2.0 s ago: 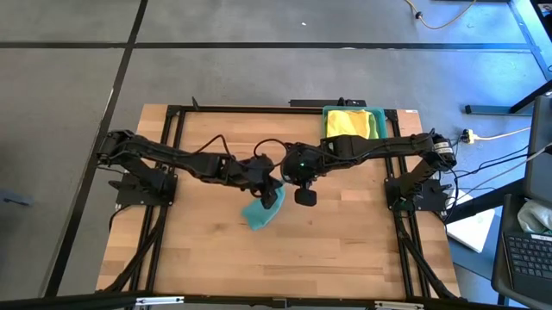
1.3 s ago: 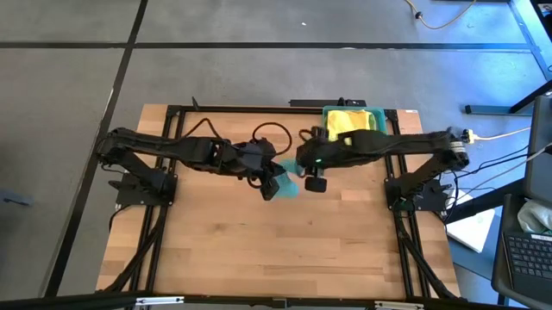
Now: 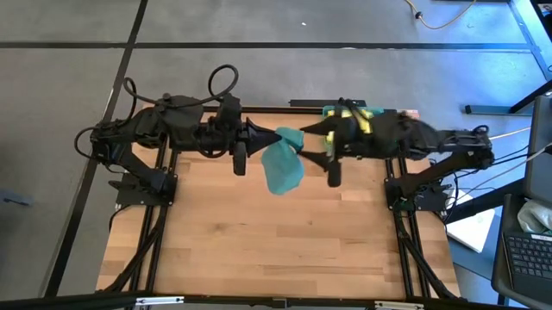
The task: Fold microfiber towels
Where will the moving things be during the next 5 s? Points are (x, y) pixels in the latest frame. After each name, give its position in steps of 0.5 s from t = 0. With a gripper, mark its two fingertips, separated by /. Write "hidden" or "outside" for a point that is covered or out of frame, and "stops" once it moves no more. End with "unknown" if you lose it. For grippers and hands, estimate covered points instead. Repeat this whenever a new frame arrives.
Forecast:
teal microfiber towel: (283, 161) (279, 161) (280, 164) (282, 163) (284, 159) (293, 160) (340, 164) (321, 175) (322, 178) (324, 182) (322, 189)
robot's left gripper: (281, 136)/(281, 136) (281, 136)/(281, 136) (281, 137)/(281, 137) (281, 139)/(281, 139) (281, 142)/(281, 142) (276, 146)/(276, 149) (284, 153)/(285, 157) (310, 165)/(312, 175) (304, 155)/(303, 166) (309, 157)/(308, 167) (314, 166)/(311, 175)
robot's right gripper: (297, 150)/(300, 129) (288, 156)/(291, 138) (290, 143)/(292, 134) (293, 136)/(293, 136) (309, 123)/(309, 123) (327, 132)/(327, 132) (334, 147)/(334, 147) (334, 155)/(334, 154) (336, 161)/(335, 160) (335, 164)/(335, 164) (333, 171)/(333, 171)

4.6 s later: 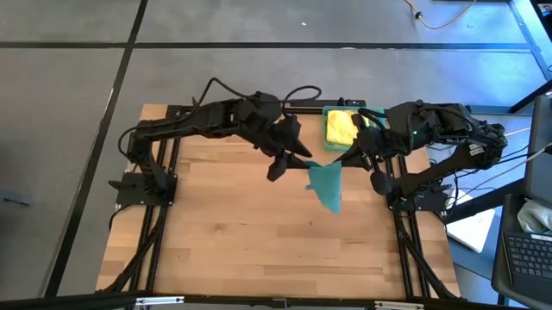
robot's left gripper: (310, 157)/(309, 167) (313, 173)/(310, 181) (312, 177)/(309, 183) (312, 190)/(308, 196) (315, 194)/(313, 202) (317, 188)/(316, 197) (307, 190)/(307, 192) (312, 190)/(311, 193) (311, 191)/(310, 195) (313, 175)/(314, 181) (313, 173)/(314, 178)

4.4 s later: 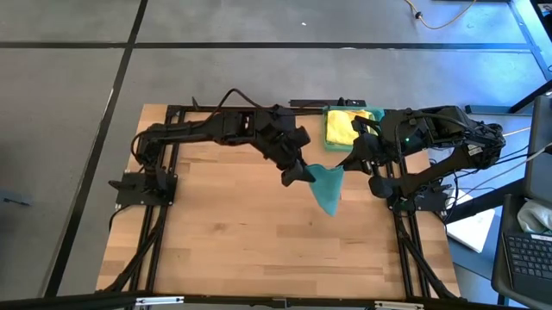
teal microfiber towel: (326, 185) (322, 183) (317, 181) (313, 179) (291, 146) (288, 157) (289, 186) (287, 174) (285, 155) (285, 197) (286, 201)
robot's left gripper: (313, 176)/(314, 182) (313, 173)/(315, 179) (309, 178)/(309, 178) (296, 168)/(296, 168) (278, 124)/(278, 124) (268, 135)/(268, 135) (267, 199)/(267, 199) (268, 154)/(268, 154) (264, 149)/(264, 149) (264, 209)/(264, 209) (267, 203)/(267, 203)
robot's right gripper: (337, 170)/(337, 170) (337, 170)/(337, 170) (337, 170)/(337, 169) (332, 161)/(332, 161) (310, 132)/(310, 131) (304, 145)/(304, 145) (315, 201)/(314, 201) (308, 147)/(308, 147) (303, 161)/(303, 161) (306, 218)/(306, 218) (304, 212)/(304, 212)

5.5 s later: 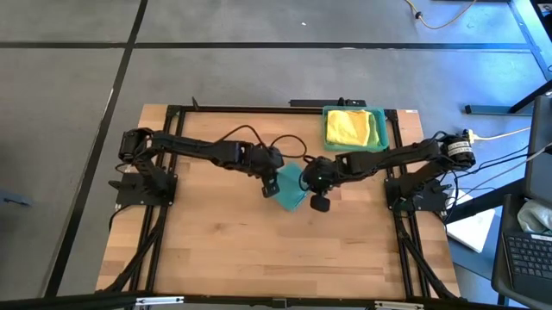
teal microfiber towel: (290, 186) (296, 183) (301, 179) (305, 178) (306, 175) (306, 174) (306, 173) (306, 173) (307, 173) (310, 172) (325, 160)
robot's left gripper: (277, 175)/(277, 175) (288, 174)/(288, 174) (297, 165)/(297, 165) (305, 165)/(305, 165) (304, 160)/(304, 160) (302, 156)/(303, 160) (291, 157)/(292, 162) (258, 144)/(260, 150) (236, 153)/(238, 159) (230, 159)/(232, 164) (229, 162)/(232, 167)
robot's right gripper: (308, 190)/(308, 190) (317, 191)/(317, 191) (323, 189)/(323, 189) (332, 188)/(332, 188) (333, 179)/(333, 179) (332, 180)/(336, 174) (326, 189)/(329, 183) (292, 192)/(296, 181) (295, 189)/(299, 178) (297, 188)/(297, 187) (327, 147)/(327, 147)

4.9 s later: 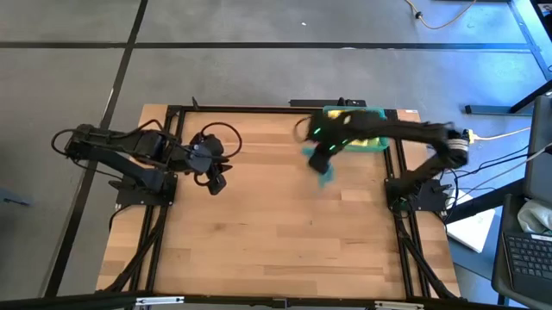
teal microfiber towel: (320, 164) (345, 144) (371, 123) (368, 124) (373, 125) (379, 121) (378, 126) (374, 127) (363, 126) (360, 126) (358, 127)
robot's left gripper: (229, 162)/(232, 167) (229, 166)/(232, 171) (228, 172)/(231, 177) (226, 174)/(228, 179) (226, 173)/(229, 178) (225, 178)/(228, 183) (219, 196)/(221, 201) (217, 198)/(220, 203) stops
robot's right gripper: (313, 157)/(313, 157) (372, 115)/(372, 115) (370, 109)/(371, 109) (347, 117)/(348, 116) (368, 114)/(369, 114) (380, 109)/(381, 109) (380, 113)/(381, 112) (369, 115)/(370, 114) (345, 121)/(347, 120) (341, 122)/(348, 115) (352, 119)/(358, 116)

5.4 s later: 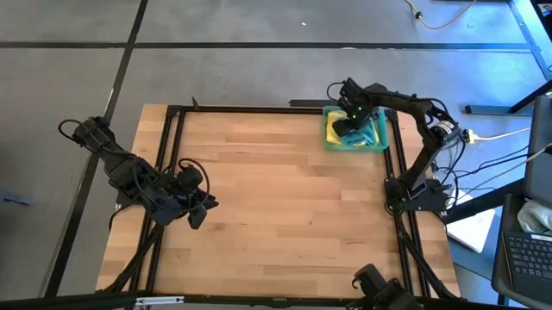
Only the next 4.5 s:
robot's left gripper: (216, 200)/(218, 204) (216, 200)/(218, 204) (217, 198)/(220, 202) (217, 199)/(220, 202) (222, 177)/(226, 181) (210, 158)/(210, 158) (217, 161)/(217, 161) (220, 162)/(220, 162) stops
robot's right gripper: (348, 132)/(352, 130) (352, 118)/(355, 116) (351, 118)/(354, 116) (347, 117)/(350, 115) (347, 82)/(350, 80) (352, 117)/(353, 115) (360, 147)/(359, 146) (348, 155)/(348, 155) (348, 182)/(347, 177) (349, 185)/(347, 180)

